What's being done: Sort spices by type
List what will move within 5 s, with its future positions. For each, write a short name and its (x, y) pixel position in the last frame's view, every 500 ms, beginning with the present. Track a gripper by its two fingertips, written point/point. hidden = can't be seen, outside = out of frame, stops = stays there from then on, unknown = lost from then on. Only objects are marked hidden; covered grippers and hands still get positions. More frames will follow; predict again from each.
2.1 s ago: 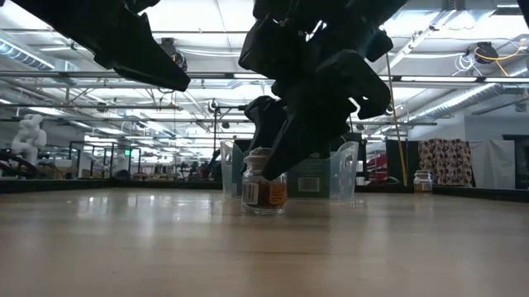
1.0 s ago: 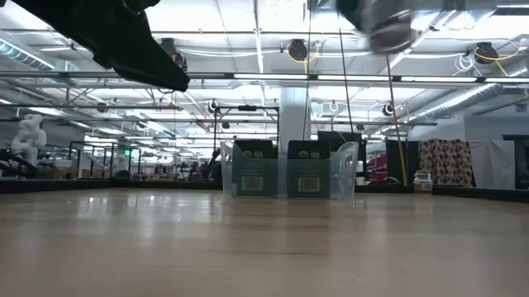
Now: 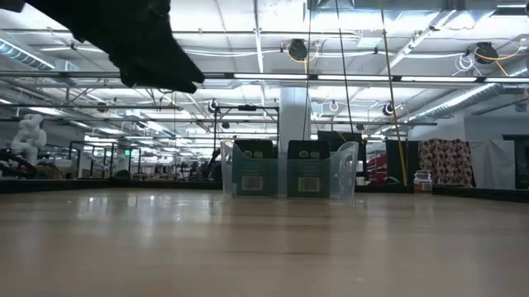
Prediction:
robot's left gripper: (198, 91)/(204, 81) (210, 94)/(220, 82) (210, 95)/(219, 81) (211, 95)/(219, 81) (211, 95)/(219, 81) (211, 95)/(218, 81) (211, 95)/(218, 81) (210, 98)/(217, 84) (213, 141)/(219, 135) (214, 143)/(216, 138) (216, 145)/(217, 141)
robot's right gripper: outside outside outside outside outside outside outside outside/(433, 22) (367, 84)/(376, 86) (399, 146)/(410, 144) (404, 151)/(410, 148)

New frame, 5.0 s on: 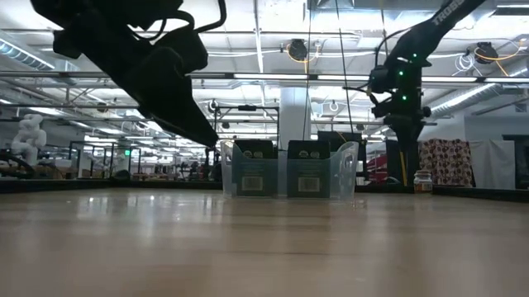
robot's right gripper: (404, 151)/(410, 148) (414, 169)/(418, 164) (411, 171)/(416, 166) (418, 176)/(422, 171) (420, 177)/(423, 173) (423, 170)/(427, 167) (423, 165)/(429, 163) (433, 163)/(434, 160) (440, 164)/(440, 163) (433, 169)/(433, 169) (439, 170)/(439, 170)

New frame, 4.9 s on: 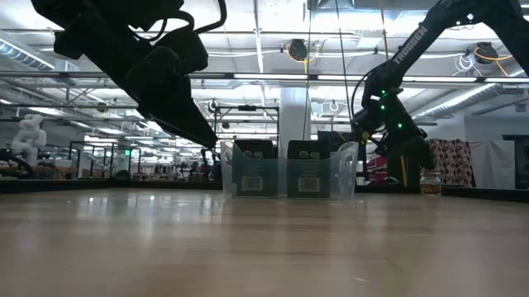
glass spice jar with orange label: (430, 182) (426, 183) (426, 183) (426, 183) (426, 183) (426, 183) (426, 183) (425, 173) (425, 161) (457, 128) (481, 106)
robot's right gripper: (436, 171)/(436, 171) (427, 173)/(427, 173) (414, 154)/(414, 154) (428, 162)/(425, 163) (426, 163)/(422, 162) (431, 178)/(426, 175) (431, 178)/(426, 176) (430, 178)/(427, 177) (429, 157)/(426, 157) (438, 124)/(432, 128) (524, 80)/(509, 89)

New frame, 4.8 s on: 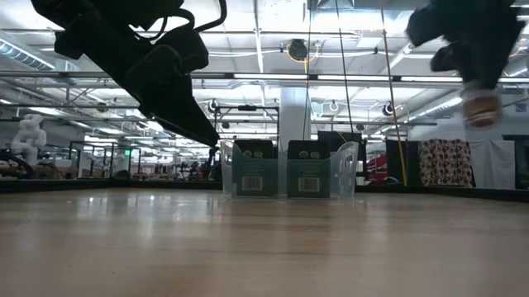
robot's left gripper: (217, 145)/(217, 141) (216, 145)/(217, 140) (223, 139)/(224, 134) (230, 130)/(232, 122) (228, 128)/(230, 120) (227, 127)/(228, 118) (227, 127)/(228, 118) (227, 127)/(228, 118) (227, 127)/(228, 118) (231, 122)/(233, 111) (254, 42)/(249, 17)
robot's right gripper: (487, 93)/(476, 99) outside outside outside outside outside outside outside outside outside outside

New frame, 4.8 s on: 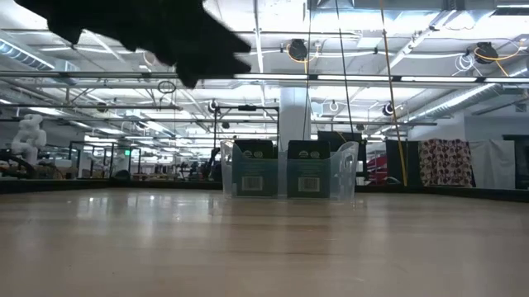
robot's left gripper: (251, 72)/(250, 53) (252, 14)/outside outside (167, 48)/(155, 28) (156, 65)/(143, 45) (157, 74)/(146, 56) (156, 67)/(149, 48) (150, 67)/(141, 48) (146, 75)/(134, 56) (148, 99)/(140, 84) (148, 100)/(140, 85)
robot's right gripper: outside outside (396, 22)/(396, 22) (397, 69)/(397, 69) (402, 89)/(402, 89) (401, 94)/(401, 94) (402, 91)/(402, 91) (403, 95)/(403, 95) stops

